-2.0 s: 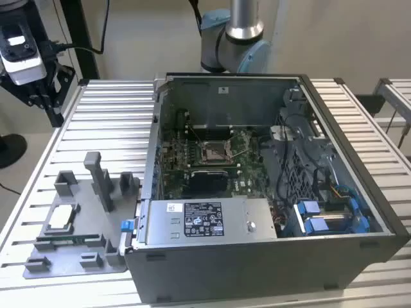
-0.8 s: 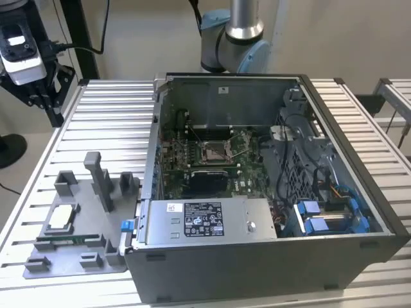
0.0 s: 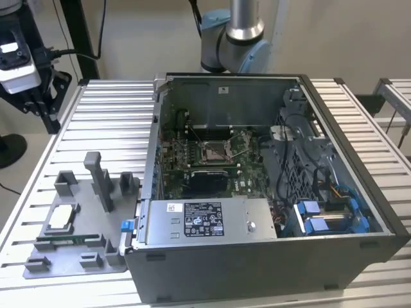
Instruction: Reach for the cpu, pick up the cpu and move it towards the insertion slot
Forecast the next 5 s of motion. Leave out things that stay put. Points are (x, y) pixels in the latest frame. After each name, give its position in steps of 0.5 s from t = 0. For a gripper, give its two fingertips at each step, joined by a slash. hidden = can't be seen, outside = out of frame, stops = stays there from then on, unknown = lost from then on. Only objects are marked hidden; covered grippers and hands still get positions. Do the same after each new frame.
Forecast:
black two-finger gripper: (51, 133)/(57, 132) (45, 140)/(51, 139) (40, 143)/(46, 141) (37, 143)/(42, 142) (35, 144)/(41, 142) (35, 144)/(40, 142) (35, 144)/(40, 142) (33, 143)/(42, 142) (27, 142)/(48, 141) (21, 141)/(53, 140) (22, 143)/(53, 142)

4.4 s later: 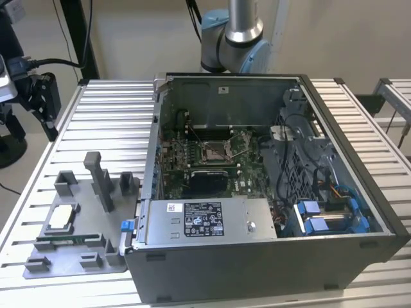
black two-finger gripper: (21, 141)/(53, 140) (22, 143)/(53, 142) (22, 145)/(54, 144) (23, 147)/(54, 146) (23, 149)/(55, 149) (24, 152)/(56, 152) (25, 154)/(56, 153) (25, 155)/(56, 154) (26, 156)/(57, 155) (27, 158)/(57, 157) (28, 160)/(58, 159)

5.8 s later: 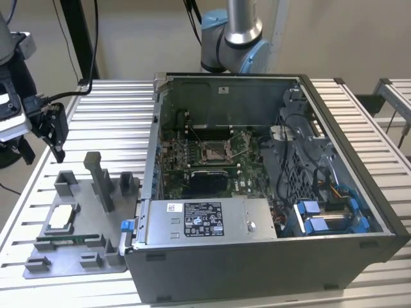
black two-finger gripper: (30, 164)/(60, 162) (31, 166)/(61, 164) (32, 168)/(62, 166) (33, 170)/(63, 168) (33, 170)/(63, 169) (34, 171)/(64, 169) (34, 172)/(64, 170) (34, 173)/(65, 171) stops

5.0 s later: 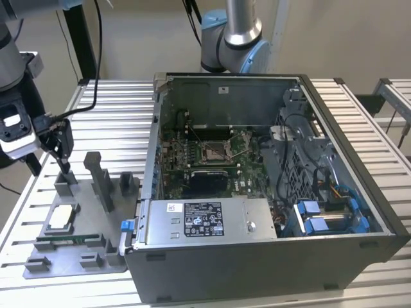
black two-finger gripper: (36, 175)/(66, 173) (37, 177)/(66, 174) (38, 178)/(67, 176) (39, 179)/(67, 177) (39, 181)/(68, 179) (40, 182)/(68, 180) (40, 186)/(69, 183) (39, 191)/(68, 188) (39, 194)/(68, 191) (39, 195)/(68, 192) (38, 198)/(67, 195)

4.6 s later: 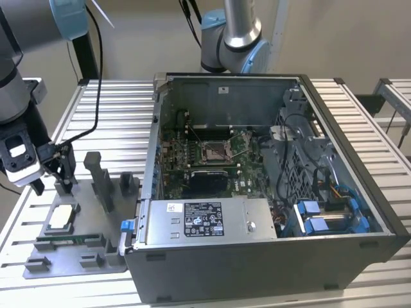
black two-finger gripper: (39, 195)/(68, 193) (38, 198)/(67, 196) (38, 201)/(66, 199) (39, 205)/(67, 202) (40, 208)/(68, 206) (41, 211)/(68, 209) (42, 213)/(70, 211) (44, 216)/(71, 214) (45, 217)/(71, 215) stops

